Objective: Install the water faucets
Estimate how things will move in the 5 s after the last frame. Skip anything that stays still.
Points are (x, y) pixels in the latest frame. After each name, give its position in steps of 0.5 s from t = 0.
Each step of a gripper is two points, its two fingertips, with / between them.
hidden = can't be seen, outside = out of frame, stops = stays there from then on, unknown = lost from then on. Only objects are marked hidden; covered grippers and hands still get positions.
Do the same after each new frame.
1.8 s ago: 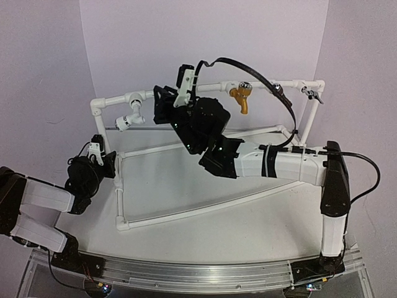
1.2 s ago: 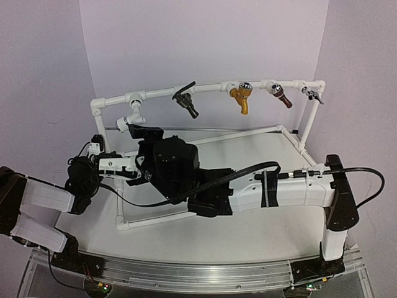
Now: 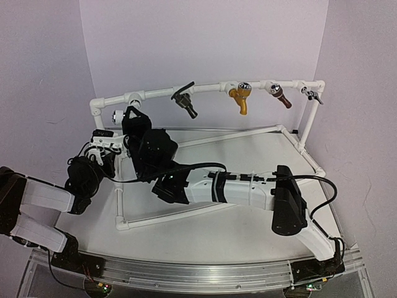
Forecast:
white faucet with chrome cap: (128, 115) (134, 110) (142, 109) (139, 109) (139, 109) (139, 109) (140, 109) (142, 109) (142, 113) (140, 116) (139, 118)
robot's right gripper: (127, 115)/(126, 108) (130, 114)/(139, 109) (132, 112)/(141, 112) (132, 129)/(158, 115) (144, 155)/(142, 124) (141, 143)/(125, 125) (136, 124)/(123, 105) (130, 116)/(125, 108) (128, 111)/(128, 104) (132, 110)/(140, 107) (129, 114)/(148, 112)

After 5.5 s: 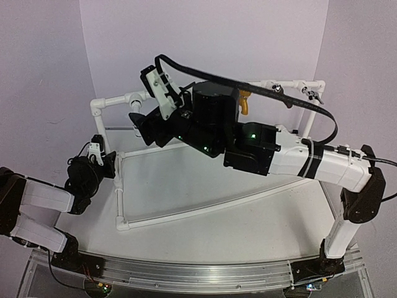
robot's right gripper: (129, 116)/(154, 95) (111, 130)/(130, 115) (119, 121)/(137, 110) (127, 134)/(141, 119) (134, 115)/(138, 112) (127, 121)/(156, 110) (153, 144)/(171, 112) (174, 182)/(159, 154) (156, 181)/(146, 146) (156, 184)/(147, 151) (140, 161)/(123, 137)

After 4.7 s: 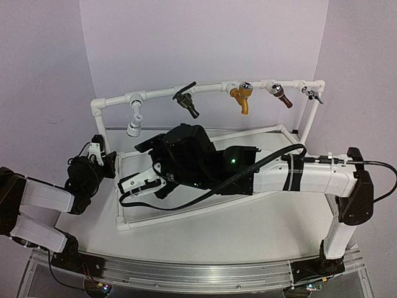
white faucet with chrome cap: (135, 120) (135, 120) (135, 120) (135, 119) (135, 119) (135, 119) (135, 119) (135, 119) (133, 118) (130, 114) (132, 109)
robot's right gripper: (148, 178)/(135, 147) (140, 157)/(120, 136) (139, 140)/(120, 124) (133, 136)/(122, 127) (119, 134)/(118, 125) (116, 150)/(125, 123) (141, 144)/(132, 113) (139, 136)/(120, 117) (131, 130)/(121, 120) (123, 121)/(122, 110) (134, 112)/(141, 110)

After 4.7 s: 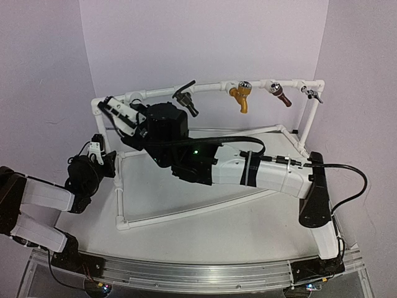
white faucet with chrome cap: (128, 110) (135, 108) (136, 108) (135, 108) (135, 108) (136, 108) (138, 108) (141, 109) stops
robot's right gripper: (123, 115)/(130, 105) (135, 112)/(142, 112) (134, 117)/(153, 113) (140, 142)/(153, 117) (132, 112)/(150, 96) (132, 112)/(140, 110) (129, 111)/(147, 115) (124, 144)/(145, 124) (140, 153)/(133, 123) (141, 135)/(125, 116) (141, 119)/(132, 107)

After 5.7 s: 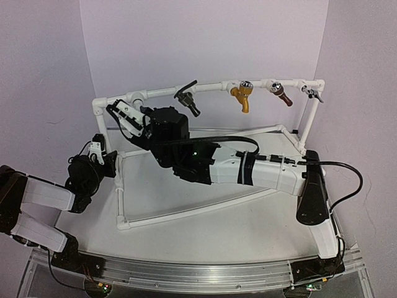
white faucet with chrome cap: (143, 115) (140, 117) (136, 118) (136, 119) (135, 118) (134, 118) (131, 117) (131, 117) (131, 117) (130, 115) (130, 111)
robot's right gripper: (134, 116)/(140, 108) (133, 116)/(142, 115) (129, 118)/(158, 111) (130, 109)/(158, 96) (127, 121)/(140, 118) (131, 117)/(137, 119) (120, 118)/(149, 119) (114, 138)/(132, 99) (127, 149)/(120, 123) (127, 128)/(123, 109) (127, 113)/(129, 106)

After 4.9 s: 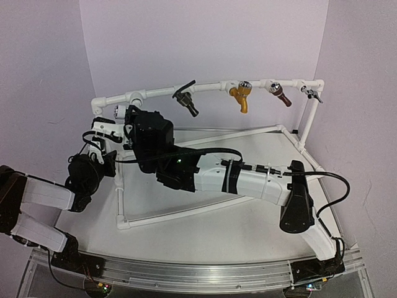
white faucet with chrome cap: (128, 112) (134, 109) (140, 108) (141, 108) (141, 108) (141, 108) (143, 112) stops
robot's right gripper: (126, 114)/(127, 108) (129, 108)/(138, 105) (130, 108)/(147, 109) (124, 132)/(150, 108) (135, 149)/(127, 121) (135, 126)/(121, 104) (135, 116)/(132, 106) (134, 115)/(139, 107) (122, 121)/(146, 102) (124, 137)/(146, 108) (172, 150)/(198, 121)

